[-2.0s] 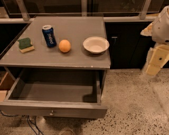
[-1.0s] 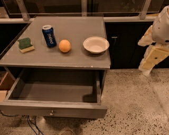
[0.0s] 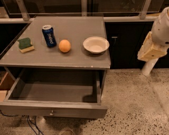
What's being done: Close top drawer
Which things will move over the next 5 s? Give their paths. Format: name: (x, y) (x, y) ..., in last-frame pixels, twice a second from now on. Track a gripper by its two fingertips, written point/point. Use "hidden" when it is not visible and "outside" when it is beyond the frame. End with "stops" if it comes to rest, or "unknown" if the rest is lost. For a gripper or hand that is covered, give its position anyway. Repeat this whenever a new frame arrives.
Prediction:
robot gripper: (138, 56)/(138, 59) (136, 67)/(137, 69) (132, 83)/(133, 86) (129, 90)/(130, 94) (126, 98)/(127, 101) (121, 106)/(122, 109) (116, 113)/(117, 117) (105, 124)/(105, 128) (96, 130)/(96, 134) (91, 128)/(91, 132) (89, 131)/(89, 134)

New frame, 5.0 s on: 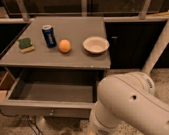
robot gripper: (89, 131)/(89, 134) (85, 130)/(85, 134) (83, 132)/(83, 134) (82, 134)/(82, 134) (79, 134)/(78, 134) (76, 130)/(75, 132) (74, 127)/(73, 129) (73, 125)/(72, 127) (73, 122)/(72, 125) (70, 117)/(69, 120) (68, 113)/(67, 115)

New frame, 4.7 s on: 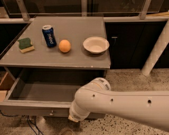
gray wooden drawer: (55, 93) (55, 92) (55, 91) (55, 90) (55, 90) (56, 87) (57, 84) (57, 84) (57, 84) (57, 82) (59, 78)
robot gripper: (69, 116)/(69, 118) (68, 112)/(67, 114) (65, 110)/(64, 112) (64, 109)/(63, 111) (63, 108)/(62, 110) (62, 103)/(61, 105) (61, 97)/(59, 99) (61, 96)/(59, 99) (61, 96)/(59, 100) (62, 92)/(58, 104) (66, 85)/(55, 114)

